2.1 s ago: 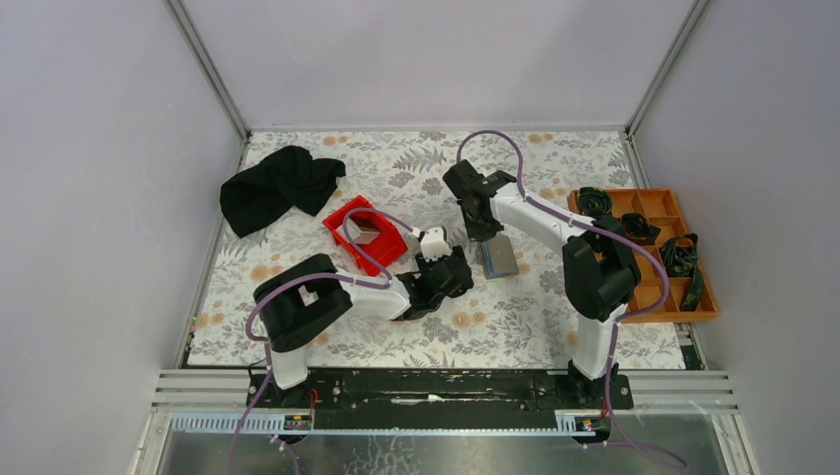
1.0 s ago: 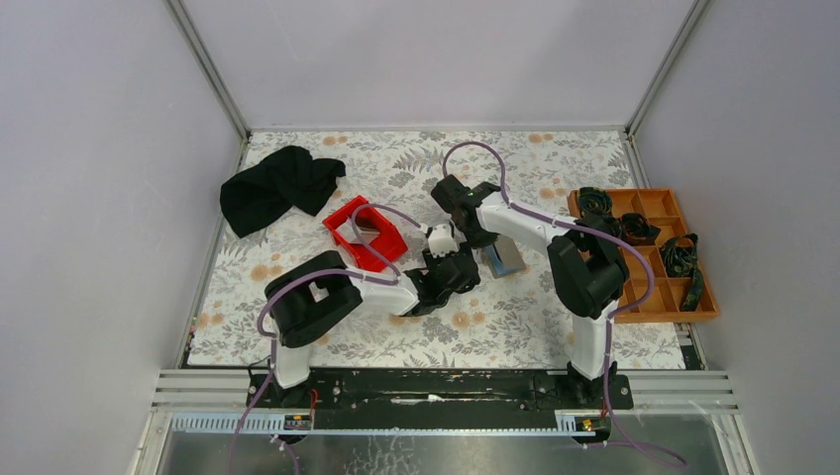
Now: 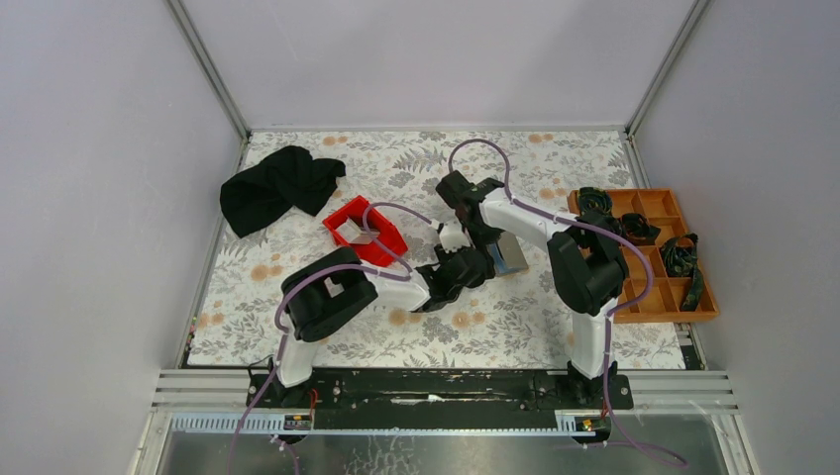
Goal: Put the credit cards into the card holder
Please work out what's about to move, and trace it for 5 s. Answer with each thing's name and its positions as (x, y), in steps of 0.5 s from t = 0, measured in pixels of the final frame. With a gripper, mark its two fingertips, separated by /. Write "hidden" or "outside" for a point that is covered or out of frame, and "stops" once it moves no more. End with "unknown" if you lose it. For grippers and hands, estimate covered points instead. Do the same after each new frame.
robot's left gripper: (466, 264)/(490, 260) (469, 258)/(492, 251) (468, 259)/(487, 254) (469, 259)/(478, 256) (471, 258)/(472, 257) (472, 257)/(472, 257) (471, 258)/(471, 258) (469, 260)/(469, 260) (467, 261)/(467, 261) (462, 263)/(462, 263) (455, 266)/(455, 265)
robot's right gripper: (495, 240)/(495, 240) (493, 236)/(493, 236) (489, 239)/(489, 239) (489, 240)/(489, 240) (490, 243)/(490, 243) (495, 246)/(495, 246) (504, 246)/(504, 246) (509, 241)/(509, 241) (510, 234)/(510, 234) (515, 233)/(515, 233) (521, 240)/(521, 240)

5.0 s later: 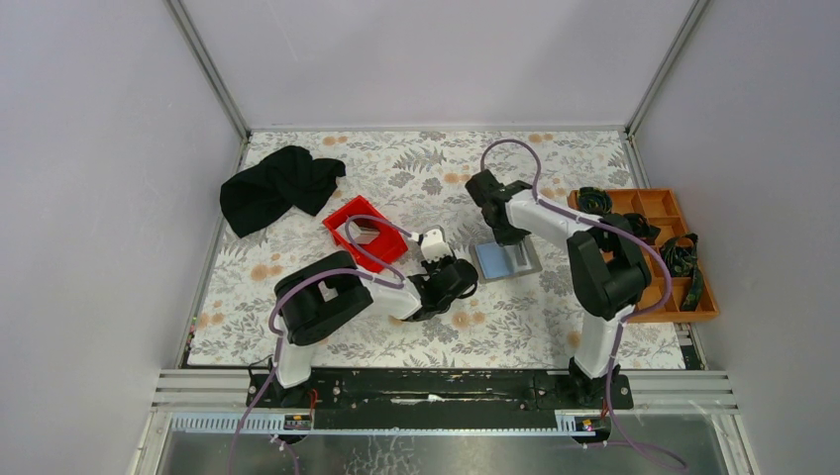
robot's right gripper: (520, 241)/(520, 241) (518, 245)/(518, 245) (512, 246)/(512, 246) (508, 247)/(508, 247) (506, 245)/(506, 245) (512, 248)/(512, 248) (508, 248)/(508, 248) (505, 247)/(505, 247) stops

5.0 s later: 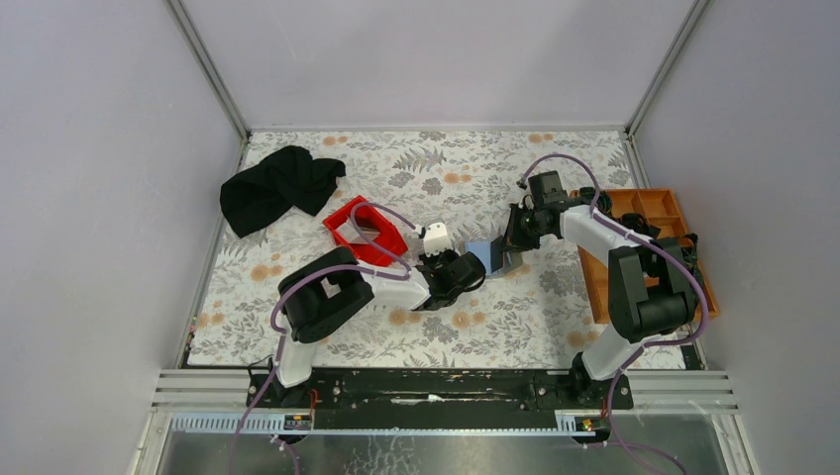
robot's right gripper: (500, 249)/(500, 249) (497, 252)/(497, 252) (494, 250)/(494, 250) (492, 252)/(492, 252) (483, 252)/(483, 252) (481, 254)/(489, 256) (485, 254)/(493, 256) (487, 250)/(495, 252) (495, 252)/(495, 252) (493, 260)/(493, 260) (488, 261)/(488, 261)

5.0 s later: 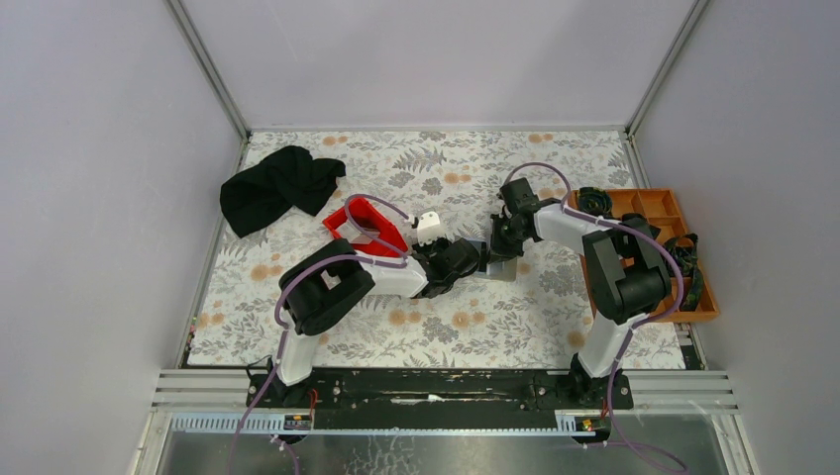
grey card holder with blue sleeves: (490, 258) (486, 257) (485, 257) (483, 256) (483, 256) (482, 255) (474, 254) (460, 252) stops
robot's left gripper: (432, 254)/(432, 254) (431, 253)/(431, 253) (431, 253)/(432, 253) (432, 254)/(432, 253) (432, 254)/(432, 254) (431, 254)/(432, 253) (410, 263)/(428, 257) (386, 277)/(414, 269) (382, 259)/(415, 247) (346, 253)/(379, 234) (329, 258)/(360, 235)
robot's right gripper: (488, 261)/(488, 261) (484, 259)/(484, 259) (483, 259)/(483, 259) (481, 259)/(481, 259) (478, 257)/(478, 257) (482, 256)/(482, 256) (481, 247)/(486, 248) (475, 224)/(487, 224) (448, 208)/(460, 206) (385, 202)/(396, 197) (356, 219)/(366, 212)

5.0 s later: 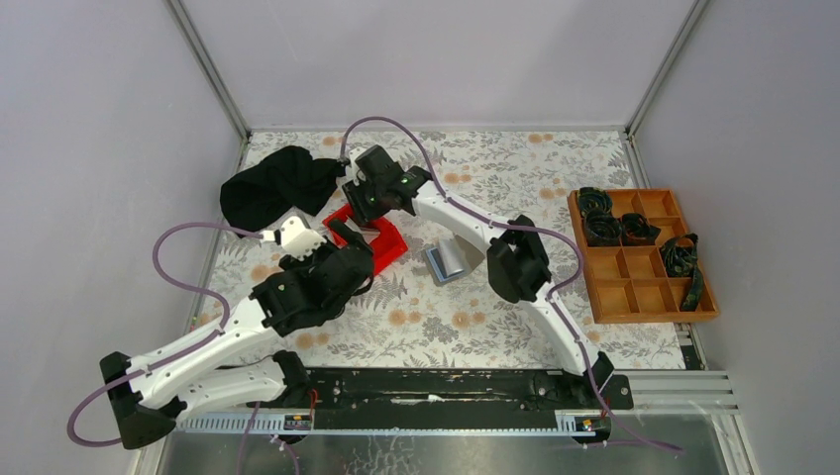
black credit card: (364, 234) (364, 234) (361, 234) (357, 235) (357, 235) (356, 233) (356, 228) (365, 217) (380, 203) (438, 221) (459, 254)
robot's left gripper: (328, 258)/(359, 235) (326, 259)/(357, 236) (325, 259)/(356, 236) (323, 262)/(353, 239) (323, 264)/(354, 241) (323, 264)/(354, 241) (324, 264)/(355, 242) (324, 264)/(355, 241) (332, 249)/(364, 230) (390, 225)/(418, 220) (433, 229)/(448, 237)
robot's right gripper: (356, 220)/(366, 213) (350, 224)/(362, 216) (343, 229)/(354, 223) (342, 230)/(348, 226) (342, 230)/(347, 227) (342, 228)/(346, 226) (347, 221)/(349, 221) (364, 206)/(364, 206) (381, 193)/(381, 193) (449, 204)/(449, 204) (473, 244)/(473, 244)

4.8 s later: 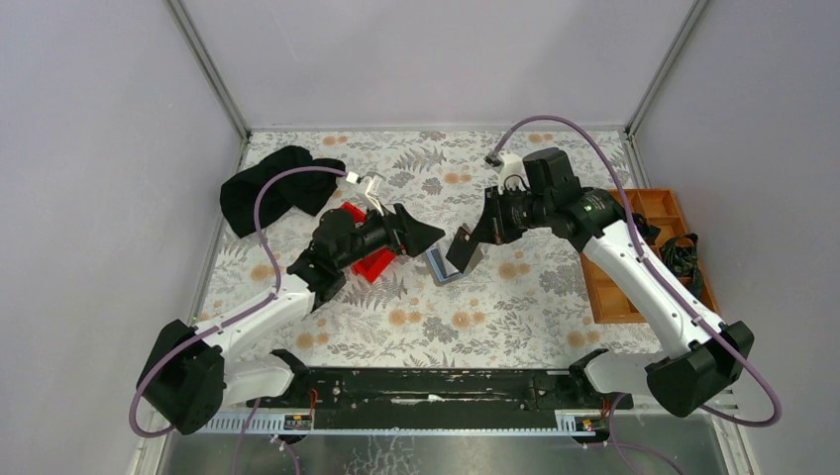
black credit card: (461, 249) (455, 262) (452, 265) (448, 267) (441, 262) (432, 264) stops
robot's left gripper: (424, 224)/(444, 230) (442, 245)/(452, 254) (449, 257)/(454, 262) (448, 259)/(448, 259) (438, 252)/(438, 252) (436, 263)/(436, 263) (420, 262)/(420, 262) stops
robot's right gripper: (472, 237)/(472, 237) (469, 246)/(469, 246) (464, 250)/(464, 250) (462, 250)/(462, 250) (459, 241)/(468, 241) (463, 240)/(466, 240) (463, 247)/(463, 247) (464, 248)/(464, 248) stops

